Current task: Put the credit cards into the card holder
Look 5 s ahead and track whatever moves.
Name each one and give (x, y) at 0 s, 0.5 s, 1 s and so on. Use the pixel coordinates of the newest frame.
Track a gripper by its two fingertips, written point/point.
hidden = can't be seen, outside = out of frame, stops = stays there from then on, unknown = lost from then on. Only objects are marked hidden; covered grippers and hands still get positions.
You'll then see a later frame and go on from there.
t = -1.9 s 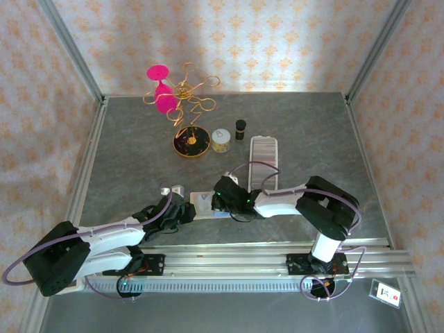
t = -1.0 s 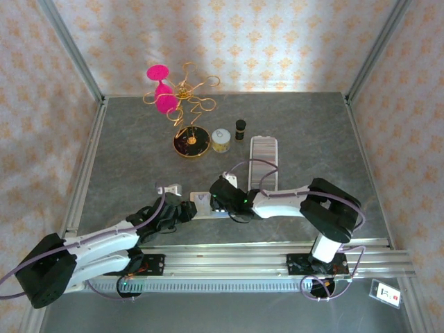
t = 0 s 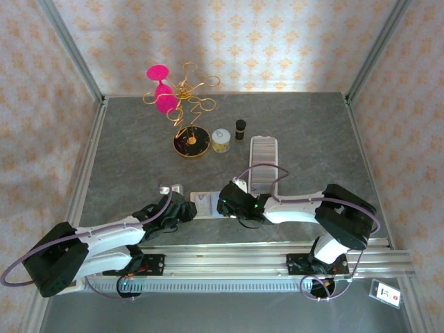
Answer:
robot's right gripper: (221, 205)/(228, 206) (220, 206)/(228, 207) (219, 207)/(227, 207) (211, 206)/(219, 207) (201, 202)/(209, 204) (204, 201)/(212, 203) (216, 205)/(227, 206) (207, 204)/(218, 205) (200, 204)/(211, 206) (196, 202)/(206, 205) (194, 199)/(203, 202)

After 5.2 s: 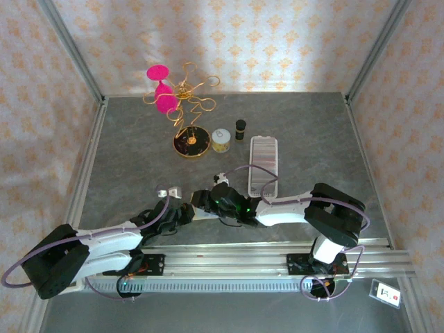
robot's right gripper: (193, 197)/(202, 200) (205, 198)/(215, 201) (220, 199)/(230, 199) (222, 201)/(231, 201) (218, 206)/(228, 208) (224, 199)/(237, 201) (221, 204)/(235, 206) (215, 184)/(229, 181) (252, 174)/(260, 157) (268, 182)/(269, 162) (265, 181)/(265, 162)

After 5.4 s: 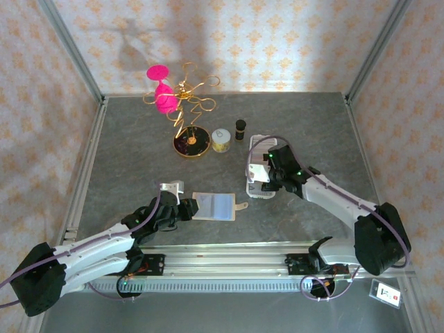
silver credit card: hidden hidden hidden hidden hidden hidden hidden hidden (244, 172) (226, 198) (216, 201)
robot's right gripper: (263, 181)/(264, 161) (260, 188)/(260, 170) (259, 183)/(258, 174) (260, 182)/(260, 175) (261, 181)/(261, 175) (261, 178)/(261, 174) (261, 175)/(261, 173) (261, 178)/(261, 178) (249, 166)/(249, 166) (228, 196)/(228, 196) (216, 199)/(216, 199)

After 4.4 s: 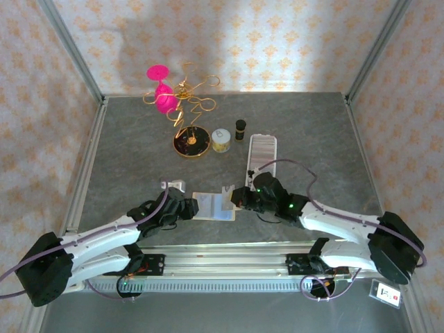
silver credit card: (228, 198) (216, 201) (216, 201) (216, 202) (216, 204) (215, 205) (212, 205) (210, 205) stops
robot's left gripper: (189, 204)/(196, 203) (196, 200)/(198, 200) (197, 204)/(197, 204) (194, 209)/(195, 209) stops
robot's right gripper: (231, 196)/(231, 196) (218, 199)/(218, 199) (219, 198)/(219, 198) (220, 200)/(220, 200) (219, 202)/(219, 202) (217, 204)/(217, 204) (216, 204)/(216, 204) (214, 204)/(221, 205) (213, 204)/(218, 204) (216, 203)/(219, 204) (212, 204)/(214, 204)

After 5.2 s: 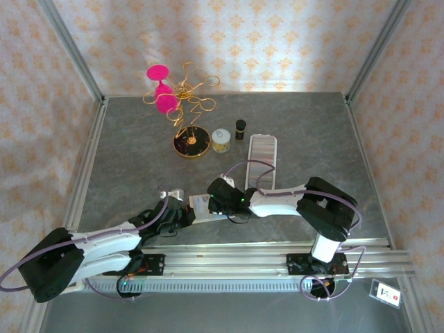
robot's left gripper: (194, 213)/(195, 213) (193, 210)/(193, 210) (192, 209)/(192, 209) (192, 209)/(192, 209) (191, 207)/(192, 207) (192, 209)/(192, 209) (193, 210)/(193, 210) (193, 210)/(193, 210) (193, 210)/(193, 210) (192, 208)/(192, 208) (186, 205)/(186, 205)
robot's right gripper: (212, 204)/(214, 204) (212, 204)/(214, 204) (209, 204)/(211, 204) (207, 204)/(212, 205) (218, 203)/(226, 204) (217, 207)/(226, 207) (216, 208)/(226, 208) (213, 208)/(223, 209) (207, 204)/(217, 205) (200, 205)/(209, 207) (195, 207)/(204, 208)

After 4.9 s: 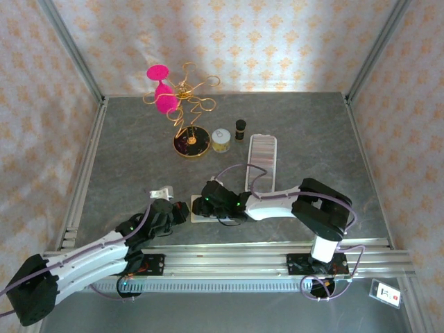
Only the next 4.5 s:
silver credit card: hidden hidden hidden hidden hidden hidden hidden (244, 171) (238, 180) (228, 194)
robot's left gripper: (187, 205)/(187, 205) (185, 200)/(186, 200) (185, 198)/(188, 197) (185, 202)/(190, 200) (186, 202)/(190, 201) (187, 203)/(191, 202) (188, 203)/(191, 203) (187, 204)/(193, 203) (185, 207)/(198, 204) (186, 207)/(201, 205)
robot's right gripper: (195, 207)/(204, 209) (210, 171)/(222, 169) (245, 176)/(250, 162) (262, 184)/(264, 168) (260, 184)/(260, 173) (261, 180)/(261, 175) (262, 177)/(262, 177) (257, 179)/(257, 179) (245, 174)/(245, 174) (232, 193)/(232, 193)

